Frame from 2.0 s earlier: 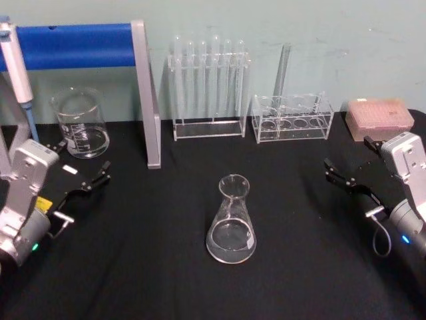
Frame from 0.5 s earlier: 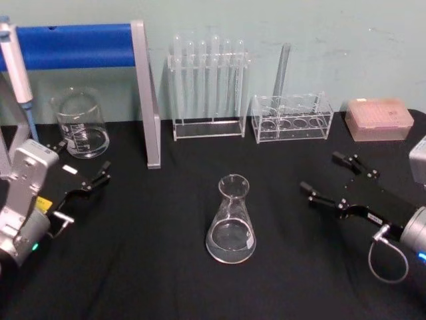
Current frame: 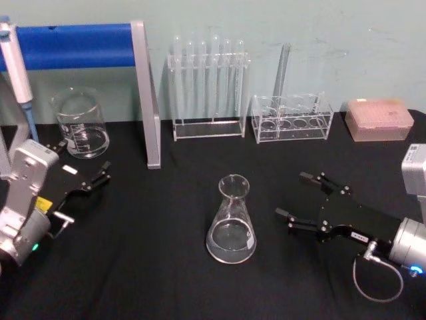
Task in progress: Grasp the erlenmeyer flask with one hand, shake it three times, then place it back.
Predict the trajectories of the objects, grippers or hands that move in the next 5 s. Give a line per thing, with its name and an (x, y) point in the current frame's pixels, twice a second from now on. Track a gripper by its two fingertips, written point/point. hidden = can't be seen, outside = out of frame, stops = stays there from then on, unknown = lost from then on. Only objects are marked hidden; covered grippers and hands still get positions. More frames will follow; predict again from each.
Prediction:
glass erlenmeyer flask: (232, 223) (232, 223) (232, 223) (232, 223) (232, 223) (232, 223) (232, 224) (230, 225) (245, 189) (290, 157) (330, 144)
robot's right gripper: (281, 212)/(305, 178) (251, 219)/(271, 185) (231, 215)/(250, 182) (224, 215)/(243, 182) (225, 215)/(244, 182) (225, 212)/(242, 183) (229, 205)/(238, 190) (229, 204)/(238, 189) (242, 163)/(254, 149) (298, 125)/(315, 115) (345, 120)/(364, 112)

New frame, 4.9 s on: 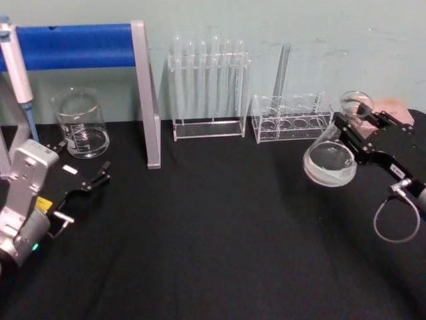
glass erlenmeyer flask: (336, 143) (294, 152) (224, 175) (247, 162) (286, 153) (284, 153) (255, 161) (244, 160) (319, 146) (335, 145) (242, 163)
robot's right gripper: (343, 120)/(361, 112) (302, 126)/(319, 116) (208, 162)/(221, 146) (235, 144)/(249, 131) (344, 120)/(363, 113) (346, 120)/(366, 114) (250, 139)/(266, 127) (237, 140)/(252, 128) (323, 123)/(342, 115) (341, 121)/(361, 115) (242, 141)/(258, 129)

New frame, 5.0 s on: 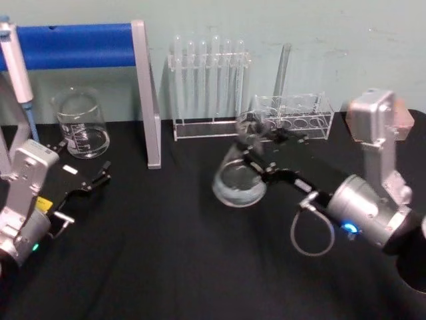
glass erlenmeyer flask: (242, 163) (257, 160) (291, 157) (313, 157) (271, 167) (229, 177) (231, 188) (233, 199) (234, 211) (232, 219) (232, 221)
robot's right gripper: (242, 141)/(258, 129) (220, 150)/(235, 136) (302, 131)/(321, 122) (328, 130)/(347, 123) (251, 146)/(267, 135) (228, 155)/(243, 142) (232, 166)/(246, 153) (231, 179)/(244, 165) (230, 192)/(242, 176) (229, 201)/(239, 185) (228, 203)/(239, 187)

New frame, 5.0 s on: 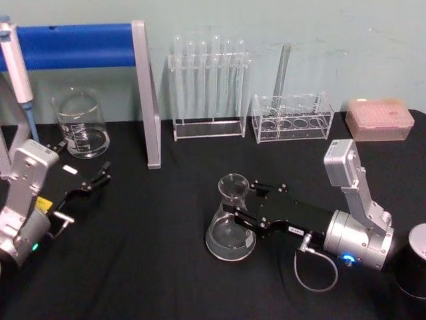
robot's right gripper: (228, 203)/(239, 187) (228, 203)/(238, 188) (227, 204)/(238, 189) (228, 204)/(238, 189) (225, 209)/(241, 185) (222, 214)/(245, 181) (222, 214)/(245, 181) (226, 218)/(247, 185) (252, 227)/(273, 193) (294, 177)/(323, 157) (291, 158)/(324, 145)

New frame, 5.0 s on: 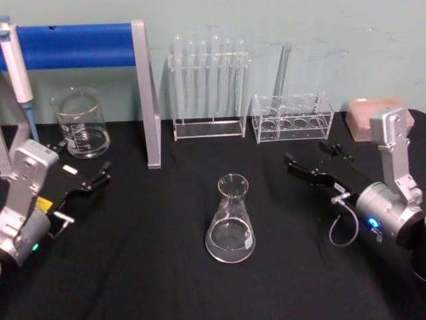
robot's right gripper: (291, 158)/(324, 145) (281, 166)/(313, 152) stops

